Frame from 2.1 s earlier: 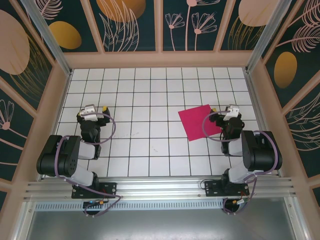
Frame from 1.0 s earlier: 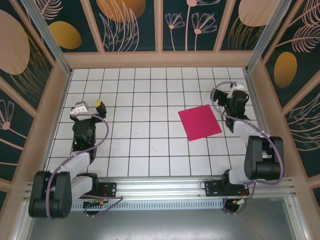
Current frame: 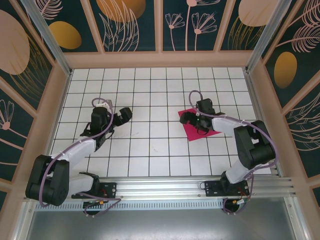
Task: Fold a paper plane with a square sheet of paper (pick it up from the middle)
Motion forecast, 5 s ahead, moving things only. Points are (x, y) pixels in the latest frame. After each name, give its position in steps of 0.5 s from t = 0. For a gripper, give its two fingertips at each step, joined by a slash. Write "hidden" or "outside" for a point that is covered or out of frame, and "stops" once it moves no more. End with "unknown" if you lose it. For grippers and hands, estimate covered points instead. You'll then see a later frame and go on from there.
red square paper sheet: (199, 122) (192, 124) (189, 125) (187, 126) (184, 128) (182, 128) (182, 128) (182, 128) (180, 127) (174, 125) (166, 121)
robot's left gripper: (117, 116)/(129, 111) (119, 117)/(131, 111) (137, 118)/(150, 115) (136, 118)/(149, 115) (136, 117)/(149, 114) (136, 117)/(149, 114) (136, 117)/(149, 114) (136, 117)/(149, 114) (136, 117)/(149, 114) (136, 117)/(149, 113) (135, 114)/(148, 111)
robot's right gripper: (183, 120)/(197, 125) (171, 123)/(185, 127) (181, 118)/(196, 119) (174, 125)/(187, 129) (172, 120)/(188, 120) (174, 128)/(190, 126) (172, 127)/(189, 124) (172, 128)/(188, 126) (175, 127)/(185, 126) (167, 121)/(173, 121) (165, 118)/(170, 120)

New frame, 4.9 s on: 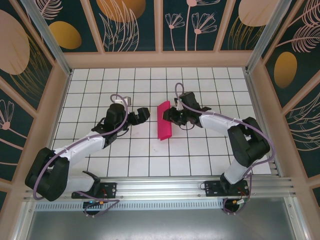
red square paper sheet: (165, 121) (171, 123) (178, 125) stops
robot's left gripper: (135, 114)/(148, 111) (137, 116)/(150, 113) (145, 115)/(155, 114) (151, 114)/(160, 113) (157, 114)/(164, 113) (157, 115)/(164, 114) (157, 116)/(164, 114) (157, 116)/(164, 114) (158, 115)/(164, 114) (159, 116)/(164, 115) (162, 118)/(165, 117)
robot's right gripper: (163, 117)/(168, 119) (170, 119)/(178, 122) (179, 121)/(189, 125) (181, 121)/(190, 126) (181, 123)/(191, 128) (180, 123)/(190, 127) stops

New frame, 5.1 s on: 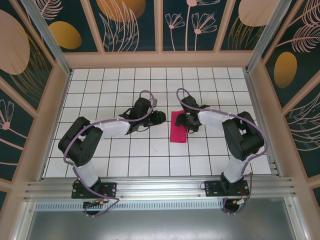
robot's left gripper: (162, 118)/(165, 118) (170, 119)/(171, 119) (173, 121)/(173, 121) (173, 123)/(173, 123) stops
robot's right gripper: (179, 124)/(190, 127) (179, 124)/(190, 128) (179, 124)/(190, 128) (179, 124)/(190, 128) (179, 124)/(190, 128) (178, 124)/(190, 127) (179, 116)/(184, 118) (181, 125)/(181, 125) (183, 130)/(184, 131) (183, 128)/(184, 129) (184, 136)/(185, 136)

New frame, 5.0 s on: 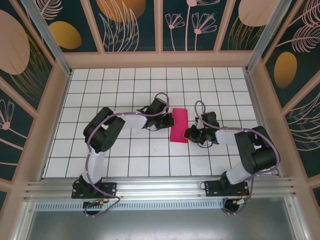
robot's right gripper: (184, 136)/(185, 136) (184, 140)/(185, 141) (185, 128)/(186, 129) (186, 127)/(187, 128) (185, 121)/(186, 122) (185, 116)/(186, 117) (185, 116)/(187, 117) (186, 110)/(187, 111) stops

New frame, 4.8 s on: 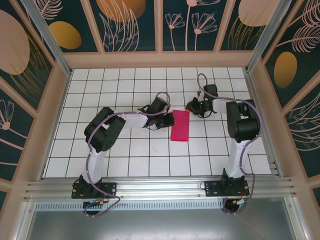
robot's left gripper: (173, 123)/(173, 123) (173, 123)/(173, 123) (173, 123)/(173, 123) (173, 123)/(173, 123) (173, 123)/(173, 123) (173, 123)/(173, 123) (173, 123)/(173, 123) (167, 115)/(168, 114) (151, 117)/(152, 117) (152, 116)/(153, 116) (153, 118)/(154, 117)
robot's right gripper: (186, 109)/(187, 110) (186, 112)/(187, 113) (185, 116)/(187, 117) (183, 133)/(185, 134) (183, 131)/(185, 132) (183, 139)/(185, 140) (184, 133)/(187, 135) (181, 132)/(188, 131) (178, 138)/(183, 132) (180, 144)/(185, 136) (182, 136)/(185, 131)

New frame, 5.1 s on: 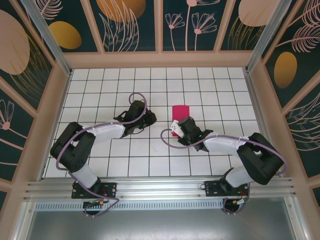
red square paper sheet: (181, 121) (173, 122) (166, 123) (160, 124) (160, 124) (160, 124) (159, 124) (159, 124) (157, 127) (157, 130) (157, 131)
robot's left gripper: (154, 118)/(155, 118) (154, 118)/(155, 118) (148, 117)/(152, 115) (148, 118)/(155, 113) (155, 120)/(158, 117) (156, 118)/(157, 118) (157, 118)/(157, 118) (157, 118)/(157, 117) (144, 115)/(151, 110) (137, 125)/(139, 124) (145, 130)/(145, 130)
robot's right gripper: (182, 135)/(185, 130) (181, 131)/(181, 130) (171, 135)/(171, 134) (164, 137)/(164, 137) (164, 138)/(165, 137) (159, 138)/(163, 132) (154, 137)/(159, 131) (156, 133)/(156, 132) (153, 135)/(153, 135) (150, 137)/(151, 136) (156, 137)/(157, 137)

